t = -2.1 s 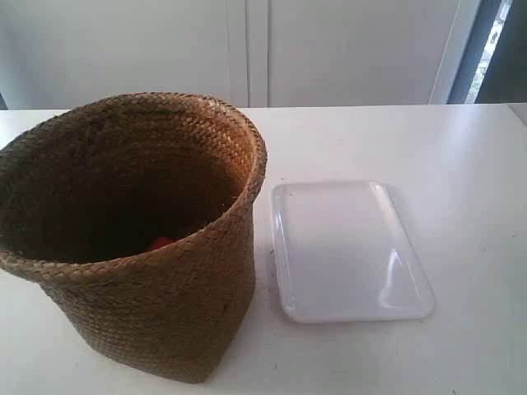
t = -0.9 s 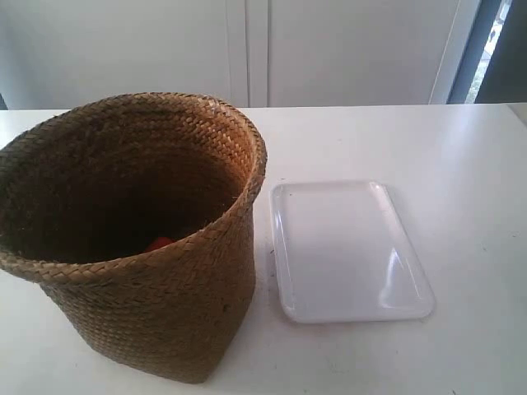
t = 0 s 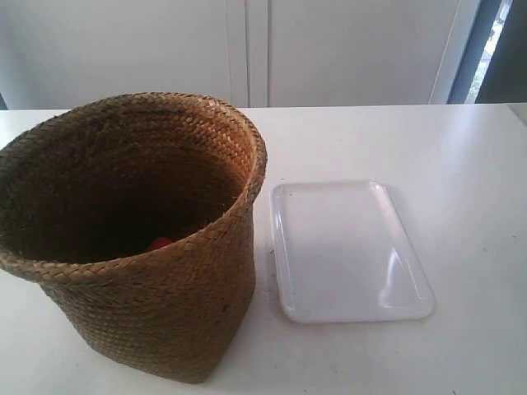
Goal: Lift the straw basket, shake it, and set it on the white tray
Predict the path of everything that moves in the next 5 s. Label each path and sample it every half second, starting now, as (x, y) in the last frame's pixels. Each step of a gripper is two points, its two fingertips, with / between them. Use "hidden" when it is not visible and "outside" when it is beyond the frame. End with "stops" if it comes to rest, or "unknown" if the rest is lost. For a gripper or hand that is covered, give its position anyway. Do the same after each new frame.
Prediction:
robot's left gripper: outside outside outside outside outside outside outside outside outside/(13, 125) outside/(39, 129) (6, 150)/(57, 145)
robot's right gripper: outside outside outside outside outside outside (510, 74)/(510, 74) (347, 124)/(347, 124) (302, 127)/(348, 136) (227, 168)/(288, 186) (221, 167)/(283, 185)

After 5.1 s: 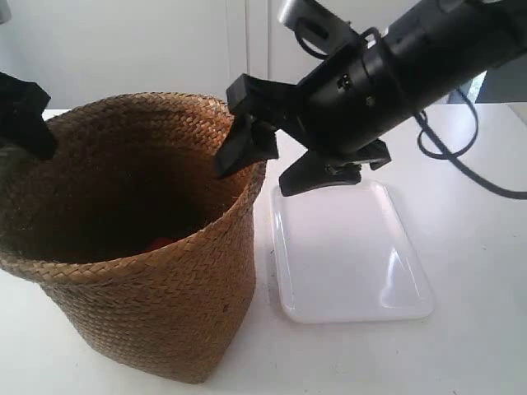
woven straw basket: (137, 230) (139, 217) (154, 162) (177, 158) (170, 156) (164, 154) (160, 155) (170, 169) (166, 148) (156, 176) (150, 121)
robot's left gripper: (12, 151)/(62, 146) (60, 171)/(90, 165) (74, 90)/(88, 86) (71, 103)/(87, 101) (74, 115)/(89, 115) (64, 101)/(80, 102) (70, 72)/(86, 74) (79, 92)/(94, 93) (63, 79)/(78, 79) (39, 66)/(55, 66) (51, 57)/(67, 59)
robot's right gripper: (213, 173)/(275, 190) (209, 202)/(232, 209) (248, 133)/(257, 134) (300, 120)/(309, 119) (297, 139)/(306, 138) (269, 137)/(279, 135) (273, 102)/(282, 100) (268, 140)/(277, 138) (270, 100)/(280, 99) (260, 102)/(271, 100) (271, 76)/(281, 75)

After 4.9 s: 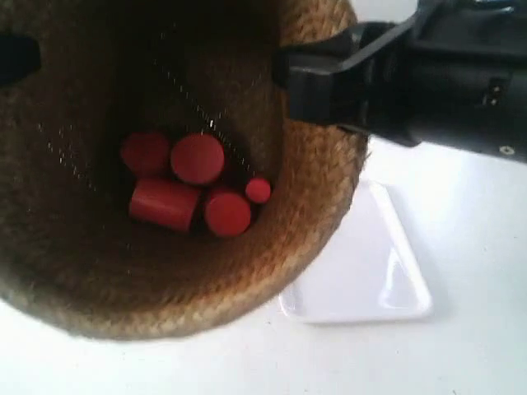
woven straw basket: (148, 123) (156, 111) (152, 148) (154, 176) (160, 152) (157, 166) (153, 132) (164, 166) (164, 168) (163, 173) (158, 174)
robot's left gripper: (24, 42)/(41, 43) (44, 40)/(61, 41) (59, 102)/(75, 104) (15, 62)/(31, 64) (63, 85)/(79, 87) (62, 111)/(78, 114) (26, 82)/(42, 83) (62, 100)/(79, 103) (66, 86)/(83, 90) (77, 111)/(92, 115) (79, 110)/(94, 116)
robot's right gripper: (270, 67)/(280, 66) (258, 58)/(268, 54) (247, 124)/(257, 121) (270, 100)/(281, 97) (280, 90)/(290, 87) (266, 133)/(275, 131) (253, 93)/(263, 91) (241, 97)/(251, 94) (266, 72)/(276, 70) (251, 112)/(261, 109) (232, 91)/(243, 89)

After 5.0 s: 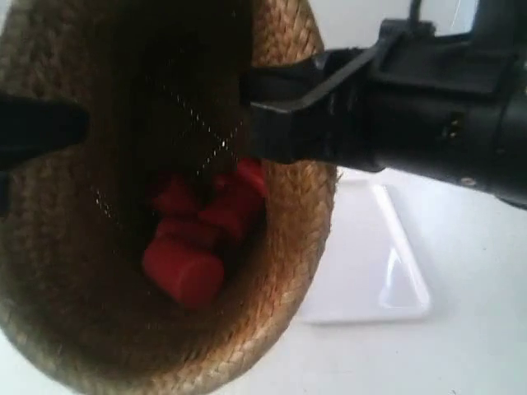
woven straw basket: (158, 174) (152, 160) (163, 150) (172, 184) (186, 185) (200, 186) (230, 172) (287, 146) (349, 158) (371, 165) (362, 167)
robot's left gripper: (79, 110)/(94, 116) (74, 93)/(90, 98) (102, 117)/(118, 122) (98, 115)/(114, 120) (99, 118)/(114, 120) (102, 139)/(118, 139) (108, 112)/(124, 109) (176, 115)/(191, 111) (249, 126)/(263, 122) (267, 143)/(281, 140) (246, 140)/(304, 130)
robot's right gripper: (232, 91)/(243, 89) (237, 76)/(247, 76) (229, 87)/(239, 86) (240, 106)/(250, 104) (262, 114)/(272, 112) (309, 137)/(318, 136) (346, 107)/(354, 107) (400, 102)/(409, 101) (458, 123)/(467, 122) (460, 134)/(468, 133) (434, 131)/(495, 125)

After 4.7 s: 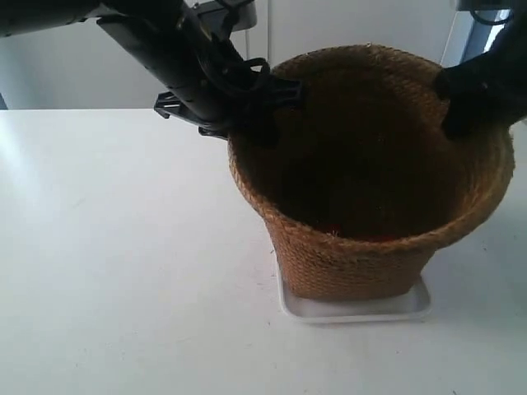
woven straw basket: (369, 166) (357, 168) stops
robot's left gripper: (259, 139)/(289, 133) (242, 135)/(300, 126) (185, 81)/(241, 82) (143, 17)/(147, 18) (62, 68)/(66, 69) (31, 163)/(35, 165) (30, 165)/(34, 166) outside outside outside outside
robot's right gripper: (445, 135)/(485, 131) (441, 103)/(505, 95) (480, 20)/outside (510, 24)/(511, 24) outside outside stops

